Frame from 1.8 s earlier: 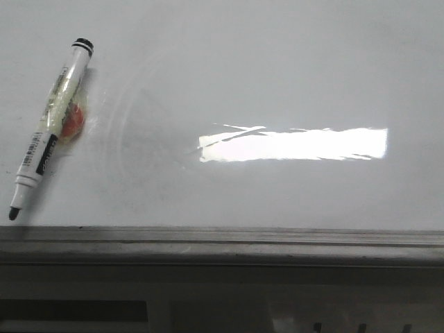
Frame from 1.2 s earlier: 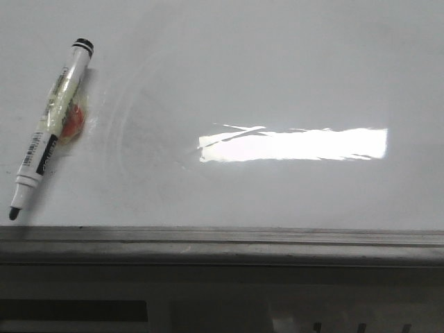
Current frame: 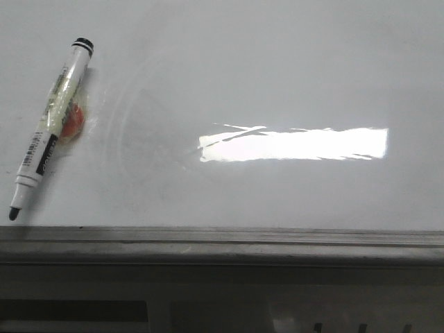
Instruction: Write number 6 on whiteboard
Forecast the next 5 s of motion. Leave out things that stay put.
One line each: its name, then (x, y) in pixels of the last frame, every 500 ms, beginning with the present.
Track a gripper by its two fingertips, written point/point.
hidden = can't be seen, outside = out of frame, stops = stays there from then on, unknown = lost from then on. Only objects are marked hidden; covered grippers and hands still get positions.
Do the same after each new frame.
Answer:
white marker with taped red magnet: (51, 127) (51, 127) (51, 127) (51, 127) (51, 127) (53, 128) (77, 110) (121, 64) (135, 43) (138, 43) (140, 43)
left gripper: outside outside outside outside (53, 137)/(22, 119) (64, 154)/(35, 137) (76, 149)/(55, 127) (110, 115)/(90, 82) (123, 100)/(103, 61) (127, 98)/(108, 58) (130, 100)/(109, 50)
right gripper: outside outside outside outside outside outside outside outside (275, 37)/(285, 2) (181, 28)/(214, 16) (144, 25)/(187, 23)

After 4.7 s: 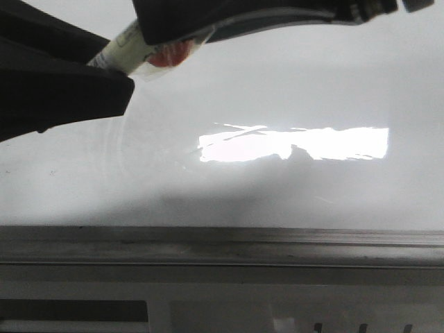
white marker with taped red magnet: (139, 43) (140, 43) (174, 36) (211, 0) (197, 111) (190, 61) (155, 41) (125, 29) (97, 36) (74, 47) (37, 96)
left gripper: (129, 97)/(110, 57) (131, 102)/(109, 45) outside outside outside outside (4, 28)/(0, 0) (42, 59)/(30, 27) (90, 99)/(67, 64) (77, 100)/(51, 77) (52, 134)/(19, 107)
right gripper: (144, 24)/(186, 22) (145, 25)/(187, 23) (186, 11)/(222, 15) outside (203, 87)/(232, 90) (194, 37)/(222, 41) (166, 16)/(196, 19) (138, 1)/(173, 5) (126, 4)/(142, 8) (189, 14)/(99, 0) (196, 14)/(106, 0)

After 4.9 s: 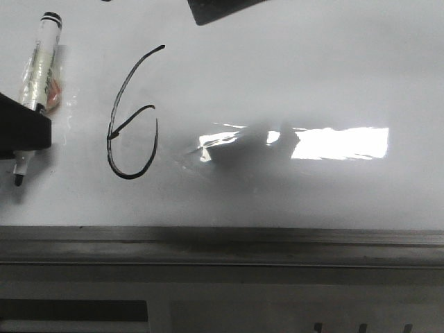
left gripper: (50, 133)/(22, 117) (58, 138)/(5, 69) outside outside outside outside outside outside outside outside outside

